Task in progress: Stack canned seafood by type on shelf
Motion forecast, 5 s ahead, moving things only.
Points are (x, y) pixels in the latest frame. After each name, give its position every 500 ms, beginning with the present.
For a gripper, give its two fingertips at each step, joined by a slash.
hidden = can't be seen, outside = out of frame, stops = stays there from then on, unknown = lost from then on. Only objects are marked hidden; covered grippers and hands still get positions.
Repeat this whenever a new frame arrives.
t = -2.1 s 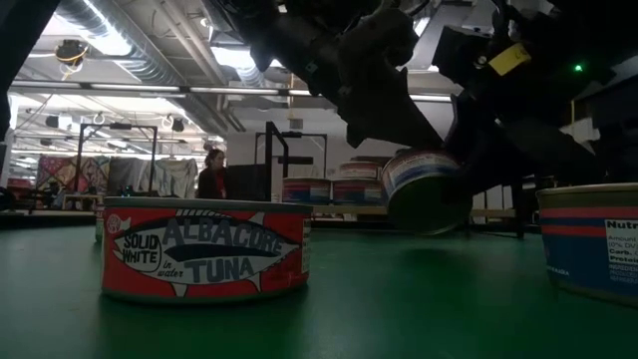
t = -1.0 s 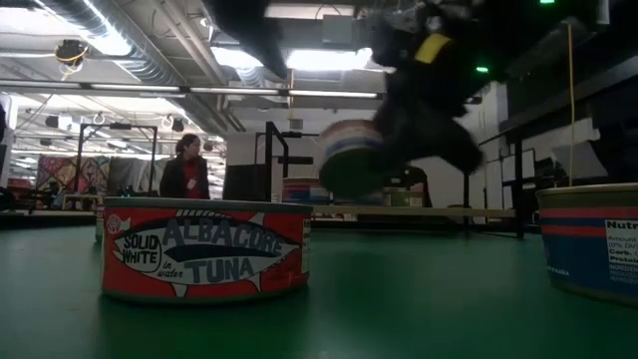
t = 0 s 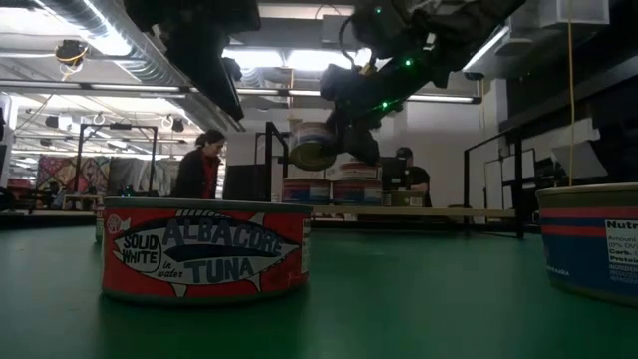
blue seafood can with pink stripes: (314, 146) (311, 152) (307, 157) (305, 160) (303, 160) (305, 160) (306, 160) (307, 160) (308, 164) stops
robot's left gripper: (240, 118)/(233, 110) (250, 111)/(244, 102) (259, 105)/(254, 96) (259, 105)/(253, 96) (259, 105)/(253, 96) (259, 105)/(253, 96) (259, 105)/(253, 96) (259, 105)/(253, 96) (259, 105)/(253, 96) (271, 96)/(266, 86) (314, 56)/(311, 41)
robot's right gripper: (321, 151)/(321, 134) (318, 152)/(317, 136) (313, 167)/(312, 150) (314, 170)/(312, 151) (316, 174)/(314, 150) (319, 178)/(316, 155) (325, 179)/(318, 158) (333, 176)/(321, 156) (334, 167)/(323, 149) (350, 148)/(340, 130) (412, 102)/(399, 93)

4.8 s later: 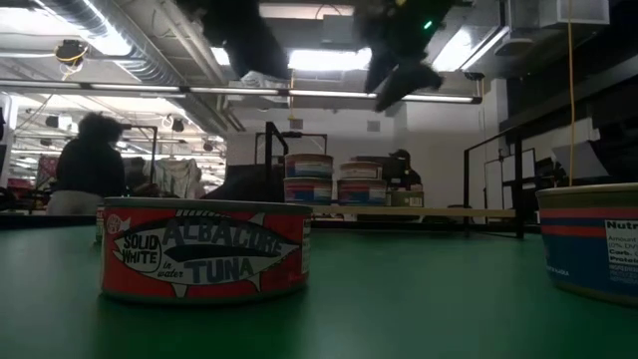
robot's left gripper: (290, 76)/(287, 64) (361, 20)/(359, 1) outside (330, 86)/(323, 67) (193, 195)/(185, 195) (178, 195)/(172, 200) (172, 196)/(169, 200) (165, 210)/(161, 217) (164, 214)/(160, 220) (161, 216)/(161, 216) (169, 211)/(169, 212)
robot's right gripper: (376, 110)/(366, 94) (495, 82)/(462, 93) (553, 46)/(501, 66) (527, 23)/(483, 43) (479, 26)/(427, 32) (400, 123)/(365, 110) (364, 145)/(340, 130) (360, 141)/(336, 128) (337, 125)/(315, 112) (308, 162)/(291, 143) (309, 175)/(294, 156)

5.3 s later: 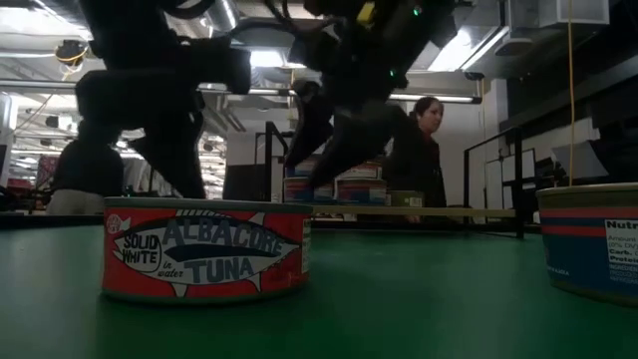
green and white seafood can: hidden (233, 210) (249, 206) (268, 199) (278, 195) (280, 193) (332, 174) (411, 132) (431, 140) (421, 165) (413, 186)
robot's left gripper: (199, 205)/(199, 205) (228, 195)/(228, 195) (262, 178)/(262, 178) (281, 166)/(281, 166) (291, 155)/(291, 155) (291, 155)/(291, 154) (281, 86)/(284, 70) (272, 52)/(272, 38) (276, 66)/(277, 54) stops
robot's right gripper: (309, 184)/(288, 166) (292, 201)/(275, 170) (297, 203)/(281, 167) (305, 213)/(286, 176) (304, 209)/(288, 173) (304, 205)/(296, 187) (346, 180)/(336, 166) (427, 131)/(418, 121) (442, 141)/(437, 130) (425, 176)/(423, 165) (422, 190)/(420, 178)

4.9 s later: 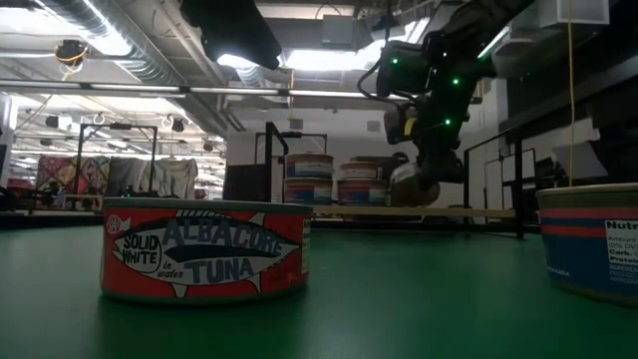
red albacore tuna can: (206, 249) (206, 249) (206, 249) (206, 249) (206, 249) (206, 249) (206, 249) (206, 249) (212, 248) (236, 245) (271, 243)
robot's left gripper: (277, 65)/(277, 54) (277, 65)/(277, 54) (277, 65)/(277, 54) (277, 65)/(277, 54) (258, 33)/(251, 17) outside (132, 11)/outside (138, 191)/(64, 206) (137, 209)/(73, 228) (190, 198)/(147, 219) (224, 207)/(189, 227)
robot's right gripper: (424, 190)/(422, 179) (421, 197)/(418, 184) (430, 199)/(424, 181) (449, 190)/(442, 174) (460, 183)/(449, 170) (466, 176)/(452, 160) (429, 67)/(400, 96) (428, 5)/(392, 54) (426, 11)/(391, 58) stops

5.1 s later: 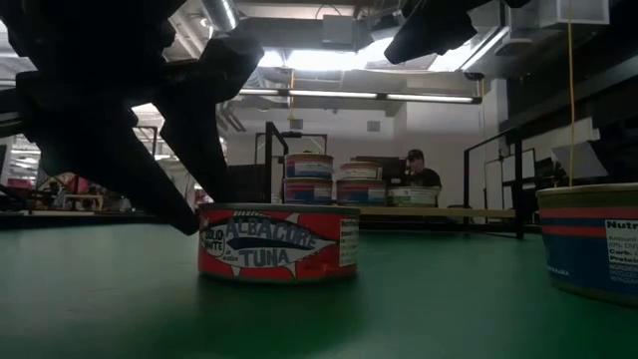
red albacore tuna can: (278, 242) (274, 239) (282, 232) (305, 223) (325, 215) (339, 210) (350, 205) (368, 194) (372, 191) (371, 189) (389, 154)
robot's left gripper: (224, 209)/(189, 229) (209, 215)/(199, 221) (226, 214)/(225, 214) (281, 199)/(281, 199) (320, 186)/(320, 186) (338, 176)/(338, 176) (349, 164)/(349, 164) (371, 137)/(371, 137) (370, 137)/(371, 136) (362, 108)/(364, 96) (300, 63)/(293, 46)
robot's right gripper: (427, 13)/(389, 57) (414, 22)/(384, 59) (412, 29)/(380, 60) (389, 164)/(365, 150) (389, 181)/(364, 145) (389, 184)/(361, 143) (403, 197)/(369, 154) (404, 197)/(371, 155) (399, 189)/(381, 168) (397, 187)/(380, 166) (410, 161)/(392, 143)

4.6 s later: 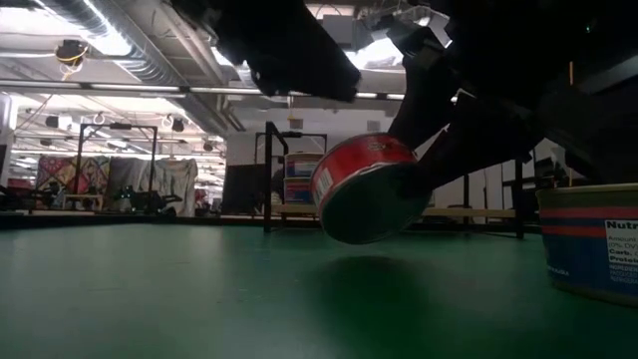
red albacore tuna can: (371, 188) (394, 146) (456, 95) (464, 137) (463, 171) (465, 180) (465, 186) (463, 186) (462, 189) (462, 194) (462, 198)
robot's left gripper: (353, 92)/(354, 79) (293, 60)/(286, 44) (290, 58)/(283, 43) (287, 63)/(280, 49) stops
robot's right gripper: (398, 187)/(380, 166) (417, 143)/(399, 127) (470, 95)/(457, 80) (499, 128)/(492, 115) (468, 169)/(464, 157) (475, 179)/(470, 168) (470, 188)/(465, 177) (467, 189)/(463, 178) (468, 193)/(462, 179) (470, 195)/(461, 176) (473, 198)/(464, 180)

